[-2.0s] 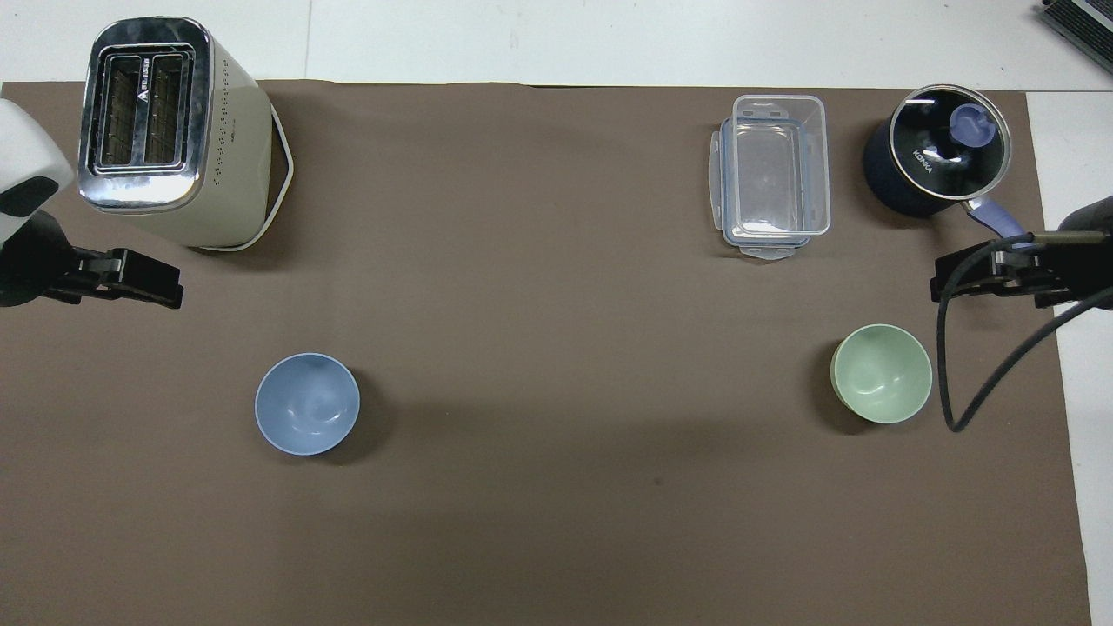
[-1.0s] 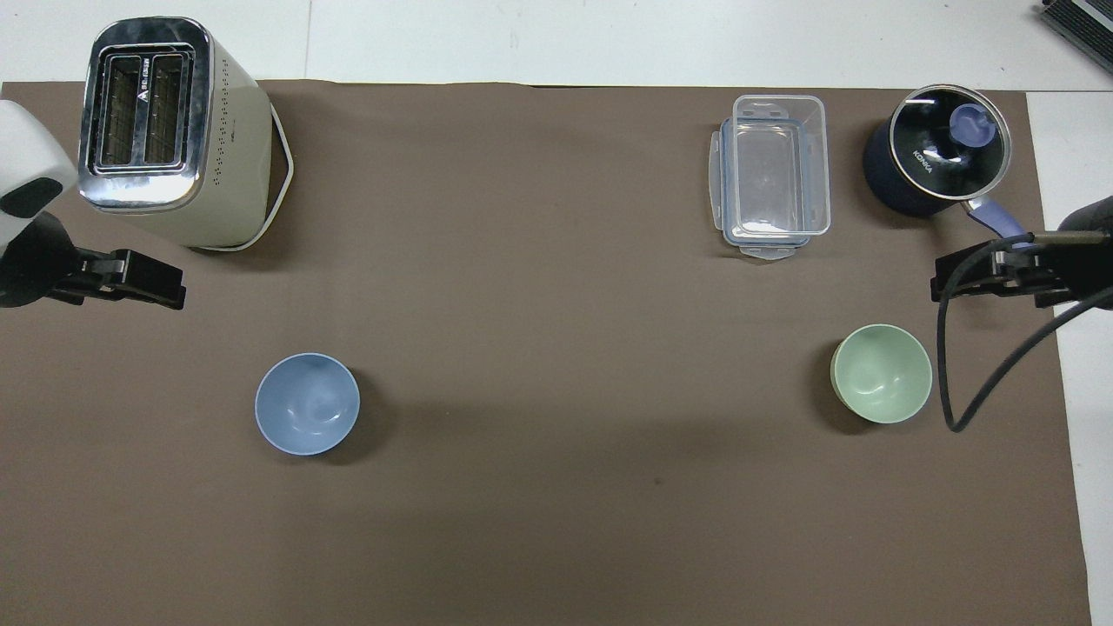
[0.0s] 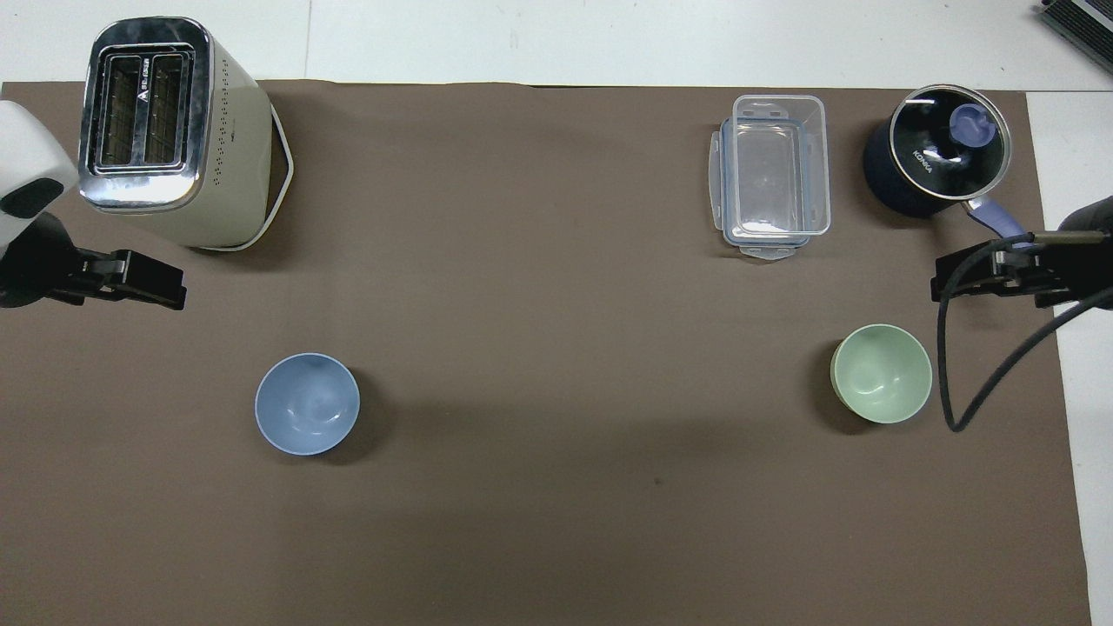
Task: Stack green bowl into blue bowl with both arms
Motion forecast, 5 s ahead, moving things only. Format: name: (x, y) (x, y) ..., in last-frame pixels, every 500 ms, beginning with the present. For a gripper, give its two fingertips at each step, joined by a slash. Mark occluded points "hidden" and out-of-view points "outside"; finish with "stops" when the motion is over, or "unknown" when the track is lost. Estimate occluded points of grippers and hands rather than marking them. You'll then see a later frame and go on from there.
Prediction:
blue bowl: (308, 403) (308, 403) (308, 403) (308, 403) (308, 403) (308, 403) (317, 400) (318, 391) (353, 387) (466, 414) (521, 454)
robot's left gripper: (169, 294)/(75, 291) (171, 295)/(77, 292) (186, 306)/(95, 303) (265, 334)/(190, 327) (318, 374)/(252, 359) (297, 384)/(237, 364) (288, 384)/(270, 378) (271, 370)/(269, 369) (306, 370)/(304, 369) (417, 401)/(414, 400) (487, 446)/(483, 445)

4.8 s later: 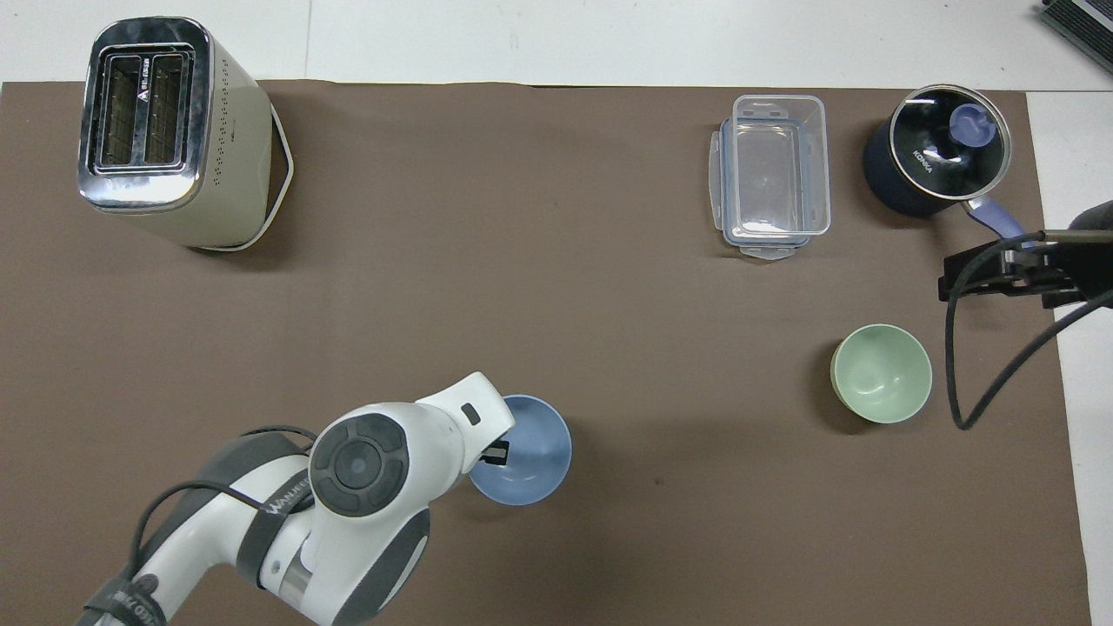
green bowl: (882, 372) (882, 372) (882, 372) (882, 372) (882, 372) (882, 372) (882, 372) (880, 372) (874, 365) (871, 362) (798, 383)
robot's left gripper: (470, 434)/(467, 433) (500, 436)/(470, 432) (444, 357)/(376, 357) (282, 299)/(206, 301) (179, 309)/(87, 306) (155, 309)/(57, 306) stops
robot's right gripper: (1046, 295)/(947, 289) (1048, 295)/(948, 289) (1055, 280)/(958, 271) (1019, 291)/(934, 283) (998, 327)/(926, 323) (959, 352)/(896, 348) (944, 361)/(892, 359) (934, 365)/(897, 364) (923, 361)/(916, 361) (925, 359)/(922, 359) (861, 373)/(858, 373)

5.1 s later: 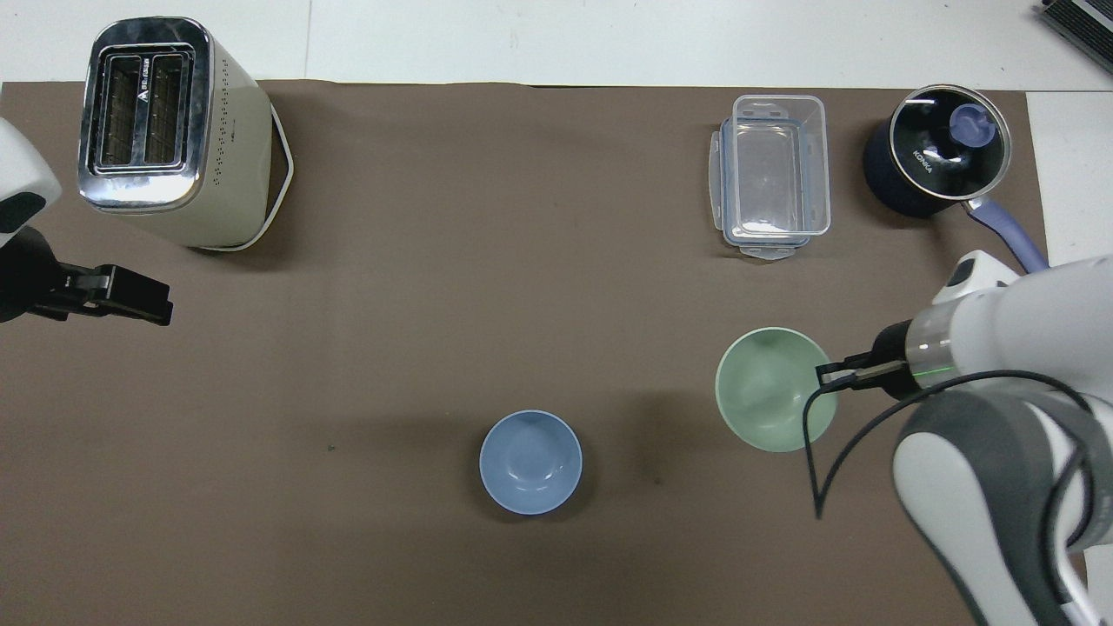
green bowl: (776, 389) (607, 426) (534, 455) (527, 463) stops
robot's left gripper: (156, 309)/(58, 306) (156, 309)/(58, 306) (156, 309)/(58, 306) (156, 309)/(58, 306) (156, 309)/(58, 306) (156, 309)/(58, 306) (156, 309)/(58, 306) (155, 313)/(57, 311) (168, 313)/(73, 313) (265, 320)/(186, 319) (404, 358)/(332, 353)
robot's right gripper: (823, 378)/(820, 379) (669, 412)/(665, 413) (591, 446)/(587, 446) (583, 457)/(580, 458) (578, 455)/(575, 456) (576, 454)/(573, 454) (578, 454)/(575, 454) (587, 452)/(580, 453) (624, 426)/(576, 427) (842, 352)/(763, 344) (1011, 267)/(914, 256)

